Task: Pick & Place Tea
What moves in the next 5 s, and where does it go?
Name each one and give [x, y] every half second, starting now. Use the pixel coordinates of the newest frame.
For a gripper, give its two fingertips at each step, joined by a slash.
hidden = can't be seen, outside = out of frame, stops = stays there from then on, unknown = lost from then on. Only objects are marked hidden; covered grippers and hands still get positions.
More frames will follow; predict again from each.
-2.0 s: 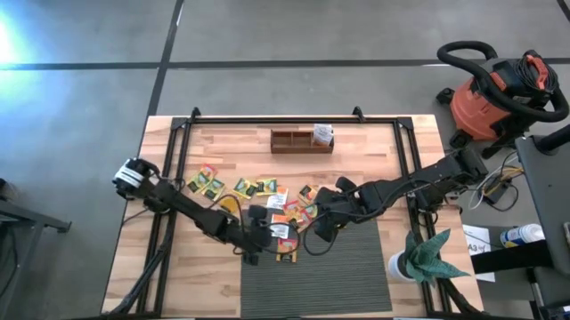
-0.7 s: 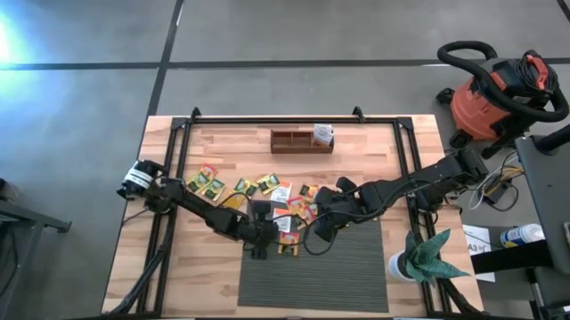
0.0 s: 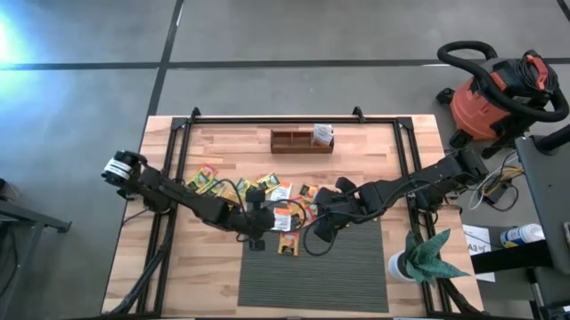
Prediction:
white and orange tea packet: [281, 220] [281, 220] [282, 219] [283, 218] [284, 215] [285, 212] [286, 209] [283, 191] [279, 169] [286, 159] [293, 150]
robot's left gripper: [274, 221]/[274, 221] [276, 227]/[275, 232] [276, 223]/[275, 229] [278, 226]/[278, 229] [279, 225]/[279, 226] [281, 224]/[281, 224] [280, 213]/[280, 213] [275, 207]/[275, 207] [271, 169]/[271, 169] [276, 142]/[276, 142] [290, 141]/[290, 141]
robot's right gripper: [320, 212]/[322, 206] [319, 212]/[321, 206] [318, 212]/[321, 206] [318, 212]/[321, 206] [318, 211]/[321, 206] [318, 211]/[321, 206] [310, 213]/[312, 207] [297, 210]/[298, 198] [298, 197]/[305, 186] [300, 174]/[311, 164] [289, 177]/[299, 167]

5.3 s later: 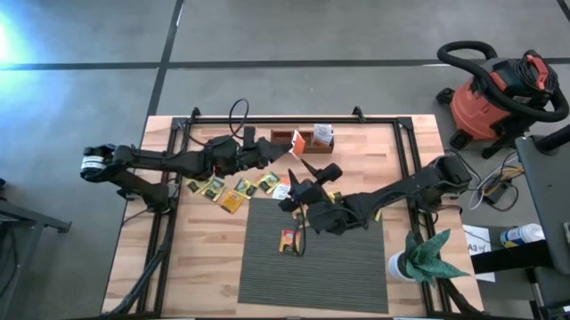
white and orange tea packet: [297, 144] [299, 146] [299, 145] [297, 143] [295, 153] [291, 174] [291, 173] [293, 172] [297, 172] [302, 172] [306, 174]
robot's left gripper: [292, 145]/[292, 145] [294, 149]/[294, 149] [294, 146]/[294, 146] [293, 146]/[293, 146] [279, 137]/[279, 138] [280, 153]/[280, 158] [284, 167]/[283, 172] [285, 167]/[285, 167] [288, 167]/[288, 167] [296, 170]/[296, 170] [301, 174]/[301, 174]
robot's right gripper: [290, 168]/[302, 160] [291, 156]/[303, 148] [294, 153]/[300, 150] [299, 149]/[299, 149] [302, 151]/[302, 151] [295, 176]/[295, 176] [297, 176]/[297, 176] [297, 172]/[297, 172] [299, 177]/[304, 168] [302, 175]/[306, 163] [303, 180]/[305, 170]

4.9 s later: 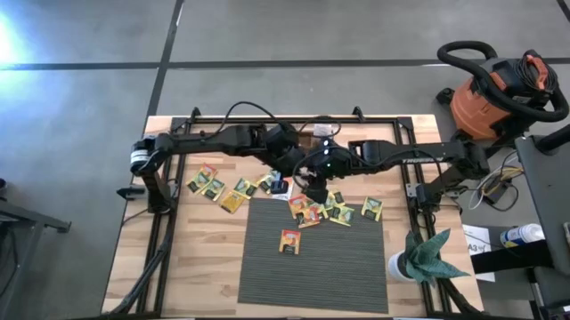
white and orange tea packet: [305, 174] [306, 175] [306, 176] [305, 174] [306, 174] [308, 166] [309, 150] [318, 135] stops
robot's left gripper: [300, 175]/[300, 175] [301, 176]/[301, 176] [301, 179]/[301, 179] [302, 177]/[302, 177] [302, 178]/[302, 178] [297, 155]/[297, 156] [274, 160]/[273, 161] [256, 143]/[256, 145] [254, 132]/[255, 134] [255, 129]/[256, 131] [252, 125]/[253, 127]
robot's right gripper: [302, 178]/[305, 168] [304, 179]/[305, 172] [304, 177]/[305, 173] [304, 175]/[306, 167] [305, 173]/[306, 170] [306, 164]/[306, 164] [312, 148]/[312, 148] [320, 130]/[320, 130] [321, 131]/[321, 131] [318, 134]/[318, 134] [321, 136]/[322, 134]

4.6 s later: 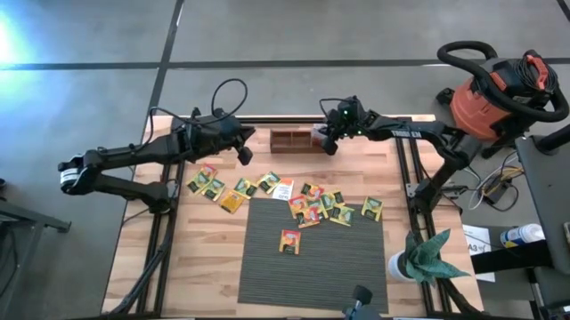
robot's left gripper: [254, 128]/[255, 129] [252, 125]/[253, 127] [252, 132]/[253, 134] [267, 170]/[267, 172] [272, 186]/[273, 187] [257, 173]/[257, 175] [273, 182]/[273, 183] [275, 193]/[275, 194] [276, 194]/[276, 195] [274, 187]/[274, 188] [271, 188]/[271, 189]
robot's right gripper: [318, 132]/[318, 132] [321, 137]/[322, 134] [324, 125]/[327, 118] [307, 161]/[310, 157] [289, 182]/[293, 180] [287, 184]/[291, 182] [288, 192]/[293, 190] [287, 193]/[294, 191] [283, 193]/[289, 191] [286, 188]/[288, 187] [285, 187]/[288, 186]

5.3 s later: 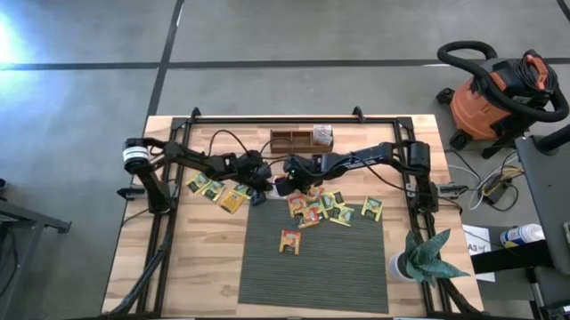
white and orange tea packet: [277, 188] [277, 187] [279, 181] [271, 141] [269, 129] [267, 125] [267, 125] [268, 127] [269, 135] [271, 143] [273, 149]
robot's left gripper: [272, 189]/[273, 190] [273, 189]/[273, 190] [271, 185]/[272, 186] [255, 151]/[256, 152] [248, 132]/[249, 131] [261, 129]/[263, 129] [263, 131]/[265, 131] [264, 130]/[264, 130] [262, 138]/[262, 138] [261, 153]/[261, 153] [269, 158]/[269, 158]
robot's right gripper: [284, 192]/[292, 190] [283, 189]/[289, 187] [287, 181]/[287, 181] [277, 145]/[277, 145] [273, 128]/[273, 128] [272, 131]/[272, 131] [272, 130]/[272, 130] [272, 131]/[273, 132] [274, 158]/[278, 153] stops

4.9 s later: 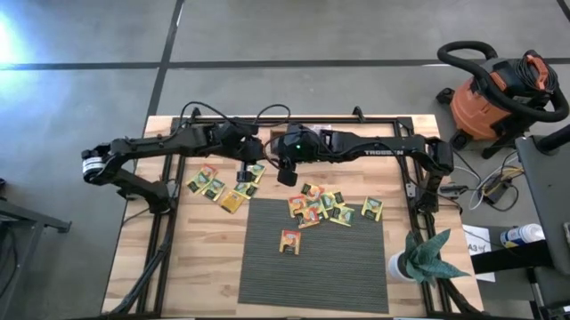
white and orange tea packet: [273, 149] [273, 149] [274, 147] [271, 142] [262, 140] [260, 142] [262, 145] [265, 148] [278, 145] [281, 145] [295, 142]
robot's left gripper: [267, 158]/[267, 158] [271, 157]/[271, 157] [268, 154]/[268, 157] [251, 142]/[254, 147] [245, 143]/[247, 147] [253, 145]/[254, 149] [259, 150]/[259, 150] [262, 152]/[262, 152] [277, 147]/[277, 147] stops
robot's right gripper: [272, 160]/[274, 152] [275, 159]/[276, 156] [276, 158]/[276, 158] [270, 149]/[270, 149] [261, 139]/[261, 139] [259, 140]/[259, 140] [261, 145]/[261, 144] [271, 148]/[274, 139] [281, 148]/[282, 139] [283, 149]/[284, 144] [286, 144]/[286, 144]

